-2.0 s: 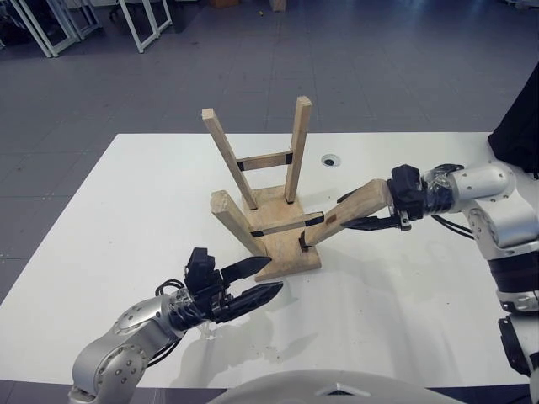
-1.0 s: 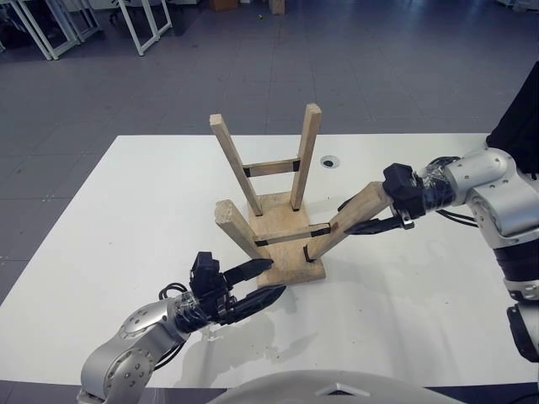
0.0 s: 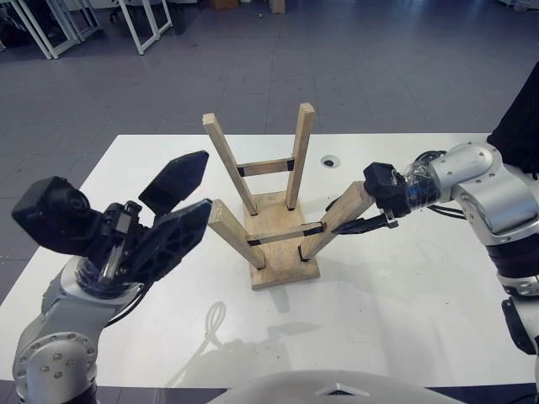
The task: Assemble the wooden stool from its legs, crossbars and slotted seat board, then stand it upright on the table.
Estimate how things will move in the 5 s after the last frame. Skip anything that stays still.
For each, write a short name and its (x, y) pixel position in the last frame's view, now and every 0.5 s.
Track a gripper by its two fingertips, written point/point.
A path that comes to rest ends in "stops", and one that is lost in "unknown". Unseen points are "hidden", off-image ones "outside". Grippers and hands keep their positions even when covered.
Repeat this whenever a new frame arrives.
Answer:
wooden stool: (281, 207) (281, 207) (280, 207) (274, 202) (265, 193) (264, 192) (264, 191) (264, 190) (264, 189) (260, 190) (257, 190)
left gripper: (208, 153)/(211, 201) (237, 172)/(249, 213) (248, 180)/(264, 218) (258, 182)/(274, 220) (275, 183)/(291, 221) (277, 180)/(293, 215) (278, 178)/(296, 213) (282, 176)/(300, 211) (284, 175)/(302, 210) (279, 172)/(298, 206) (279, 171)/(299, 204)
right gripper: (326, 210)/(331, 232) (325, 210)/(330, 233) (320, 206)/(325, 231) (319, 202)/(318, 231) (326, 211)/(318, 243) (318, 184)/(323, 182) (302, 128)/(326, 76) (313, 132)/(344, 88) (312, 149)/(349, 118) (301, 160)/(334, 129) (297, 175)/(326, 145)

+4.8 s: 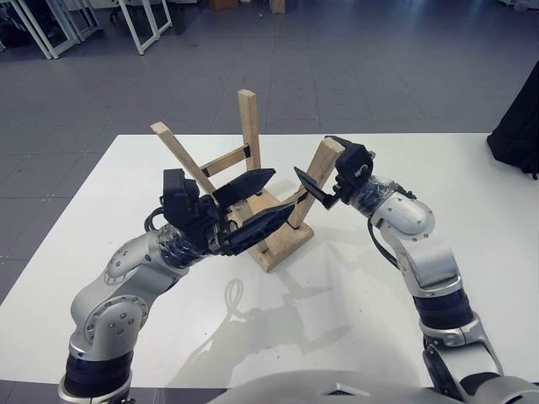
wooden stool: (257, 190) (256, 189) (256, 188) (255, 188) (255, 188) (257, 186) (259, 185) (282, 226) (307, 265) (316, 263) (316, 263)
left gripper: (275, 171)/(296, 205) (284, 171)/(304, 204) (293, 170)/(312, 204) (287, 162)/(305, 193) (259, 141)/(275, 165) (251, 140)/(269, 160) (243, 138)/(262, 155) (249, 156)/(271, 180) (267, 180)/(292, 211) (248, 201)/(269, 235) (225, 286)/(234, 320)
right gripper: (294, 167)/(325, 136) (300, 188)/(327, 158) (307, 209)/(328, 181) (299, 231)/(318, 204) (269, 252)/(290, 226) (273, 245)/(288, 229) (277, 239)/(286, 231) (325, 259)/(331, 252) (361, 269)/(367, 267) (391, 257)/(388, 246) (385, 327)/(386, 301)

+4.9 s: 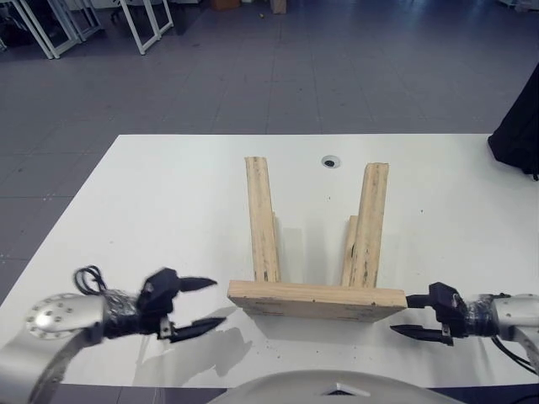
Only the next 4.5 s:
wooden stool: (316, 263) (316, 263) (319, 264) (335, 243) (332, 213) (311, 187) (299, 163) (307, 159) (318, 168) (314, 165)
left gripper: (217, 283)/(227, 318) (255, 298)/(263, 328) (258, 304)/(264, 324) (258, 285)/(264, 301) (268, 272)/(273, 286) (282, 276)/(285, 283) (286, 268)/(288, 271) (277, 253)/(280, 256) stops
right gripper: (390, 327)/(390, 301) (365, 327)/(368, 300) (363, 323)/(369, 304) (377, 308)/(384, 293) (382, 269)/(389, 260) (376, 218)/(382, 220) (377, 157)/(380, 168) (391, 125)/(386, 142) (400, 138)/(395, 157) (403, 122)/(403, 145)

